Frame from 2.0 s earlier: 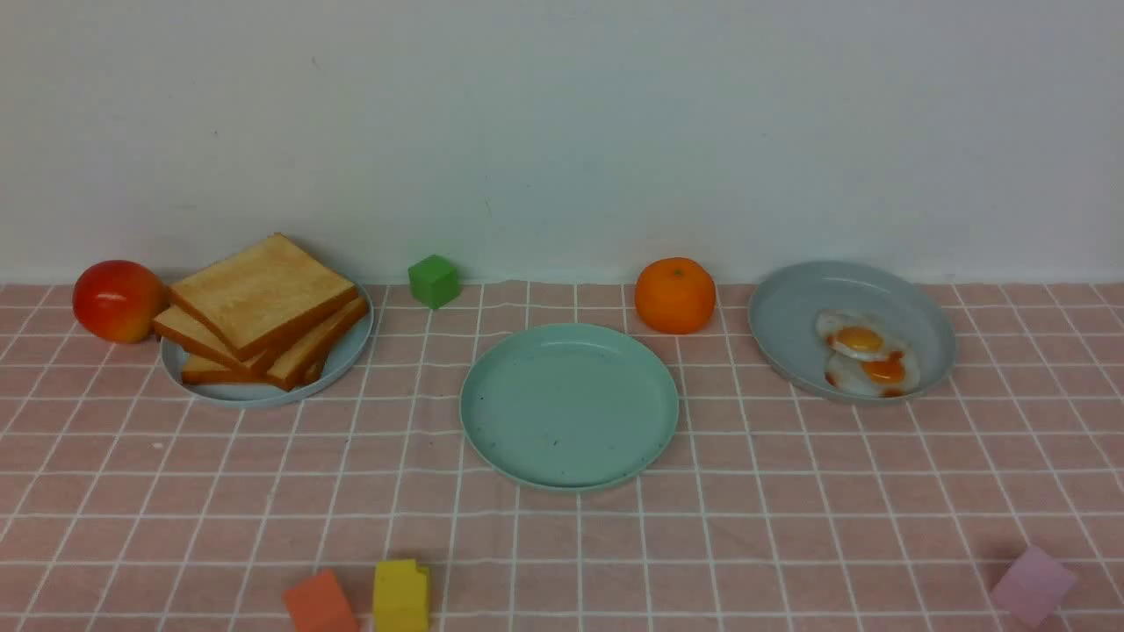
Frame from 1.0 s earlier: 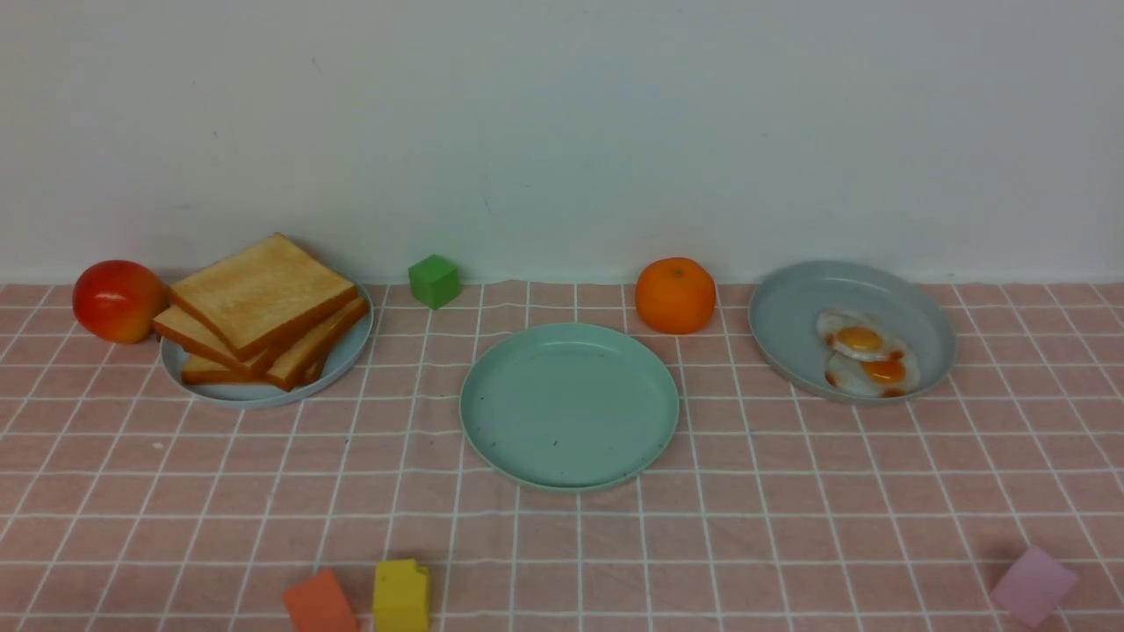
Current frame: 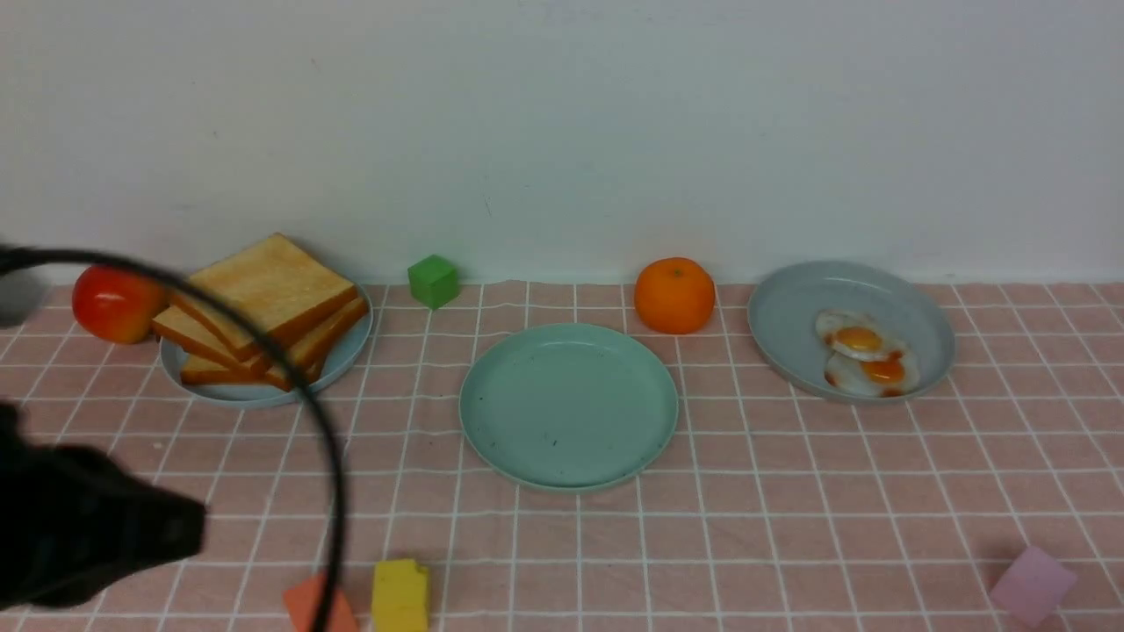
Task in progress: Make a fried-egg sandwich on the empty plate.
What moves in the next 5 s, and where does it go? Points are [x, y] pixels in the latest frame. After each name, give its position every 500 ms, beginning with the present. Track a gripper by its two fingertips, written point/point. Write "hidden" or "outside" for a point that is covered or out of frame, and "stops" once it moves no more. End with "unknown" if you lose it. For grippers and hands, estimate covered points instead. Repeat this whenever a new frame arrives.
slice of toast: [262, 293] [262, 293] [262, 293] [262, 294] [262, 296] [262, 298] [262, 300] [246, 216] [564, 381] [572, 402] [576, 413]
robot's left gripper: [162, 530]/[162, 530] [291, 546]/[291, 546] [275, 464]/[275, 464] [286, 316]/[286, 316] [275, 290]/[316, 319] [284, 306]/[317, 331] [297, 312]/[305, 317] [288, 217]/[295, 222] [592, 387]/[597, 393] [601, 408]/[608, 418] [576, 380]/[612, 422]

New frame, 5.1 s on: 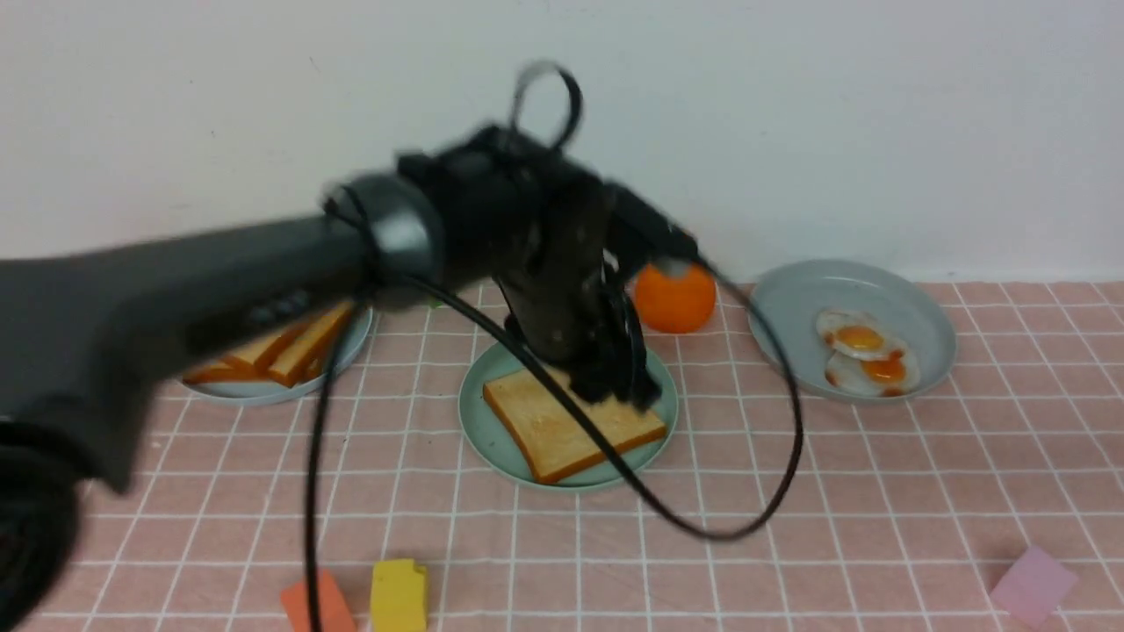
fried egg: [857, 337] [857, 337] [857, 337] [857, 337] [857, 337] [857, 337] [863, 336] [872, 335] [876, 313] hidden hidden
robot's left gripper: [571, 359]/[609, 397] [498, 236]/[498, 236] [122, 451]/[122, 451] [115, 405]/[115, 405] [114, 404]/[115, 404] [113, 403]/[113, 403] [103, 390]/[103, 390] [102, 390]/[102, 390] [102, 391]/[103, 391] [106, 452]/[106, 452] [95, 444]/[95, 445]
robot's right gripper: outside [978, 395]/[1014, 372] [860, 331]/[887, 314] [821, 349]/[851, 320] [831, 357]/[849, 337] [833, 355]/[858, 325] [831, 356]/[868, 316] [844, 344]/[857, 330] [843, 336]/[848, 329] [824, 246]/[831, 239] [540, 388]/[544, 379]

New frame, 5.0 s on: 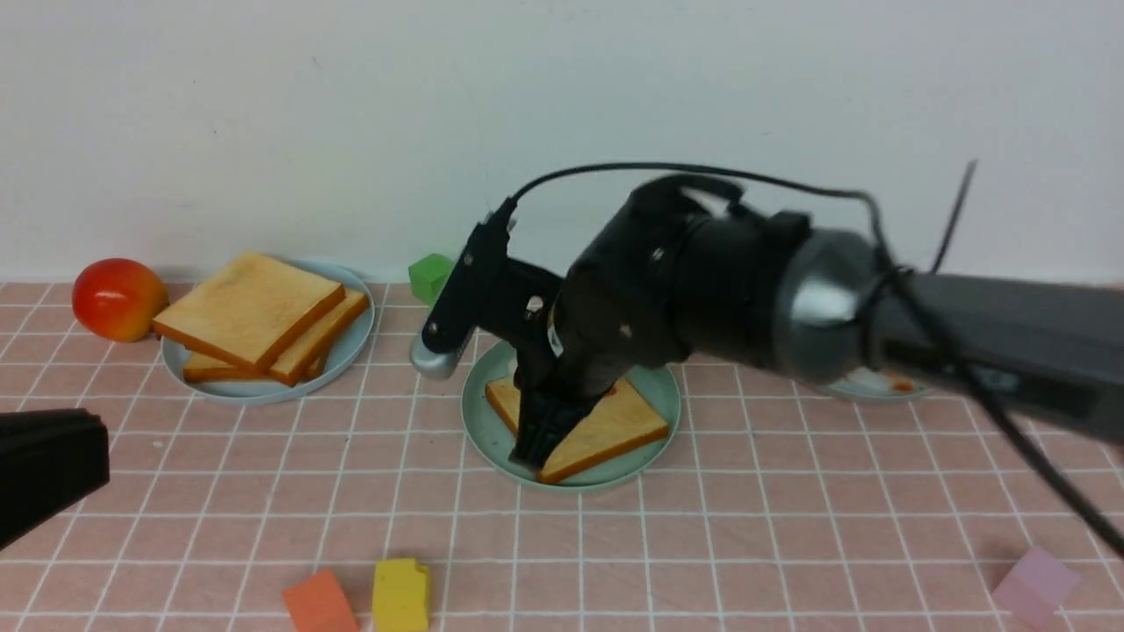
slice of toast: [249, 311] [249, 311] [249, 311] [249, 311] [249, 311] [249, 311] [249, 311] [249, 311] [248, 310] [240, 306] [430, 334]
robot's left gripper: [95, 444]/[95, 445] [93, 452]/[95, 455] [92, 451]/[96, 456] [212, 494]/[212, 494] [265, 387]/[265, 387] [284, 315]/[297, 317] [254, 313]/[292, 323] [265, 301]/[302, 314] [274, 324]/[309, 338] [287, 323]/[289, 324] [461, 272]/[463, 273]
robot's right gripper: [540, 388]/[544, 379] [555, 395]/[559, 386] [559, 422]/[575, 382] [654, 330]/[723, 245] [997, 356]/[997, 355] outside outside outside outside outside outside

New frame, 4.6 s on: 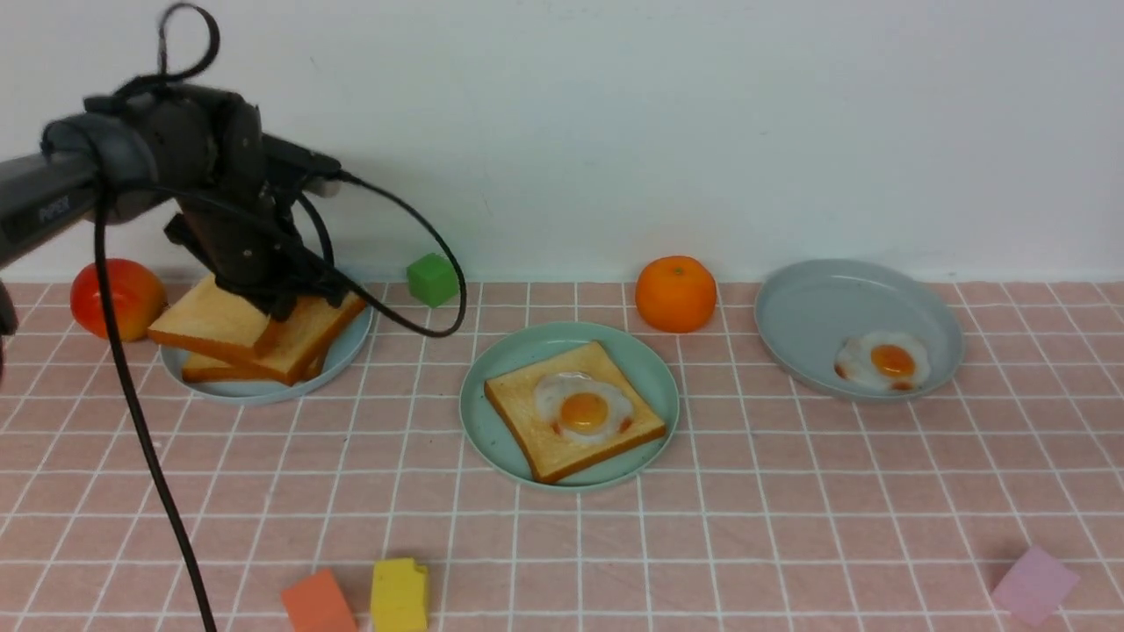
slice of toast: [239, 305] [477, 341] [539, 360] [555, 376] [570, 390] stops
robot's left gripper: [285, 308]/[288, 309] [525, 319]/[527, 321] [591, 398]/[592, 400] [593, 407]/[595, 409] [590, 399]/[603, 420] [595, 350]/[623, 375] [420, 236]/[420, 237] [125, 552]/[125, 553] [129, 608]/[129, 608] stops

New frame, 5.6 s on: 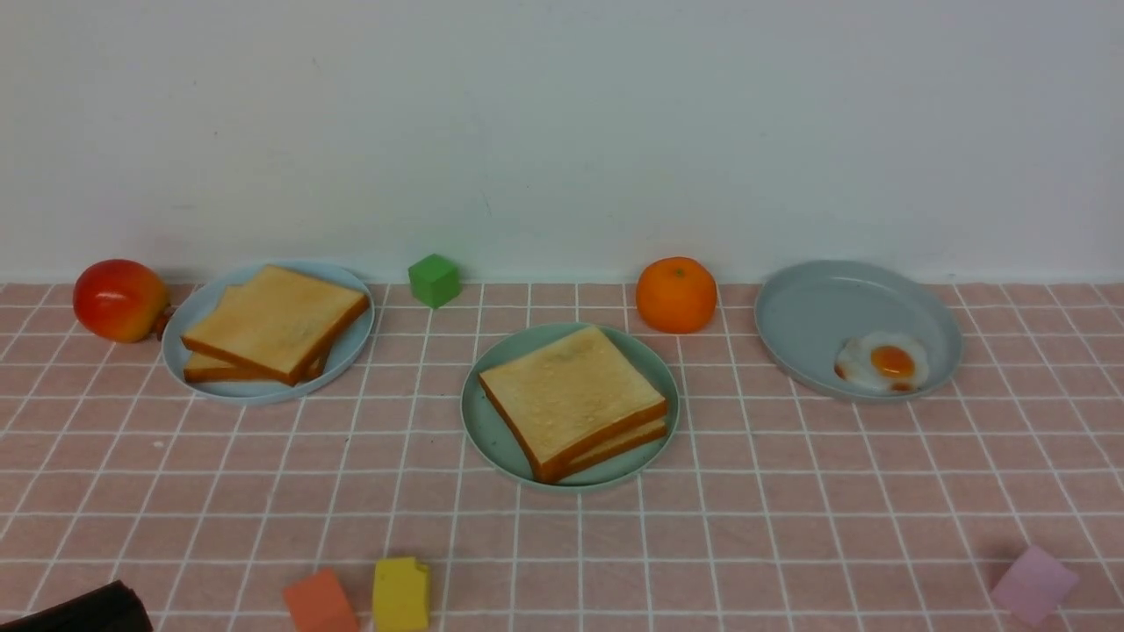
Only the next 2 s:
robot's left gripper: [130, 611]/[133, 614] [130, 610]/[134, 616] [13, 541]/[14, 541] outside outside

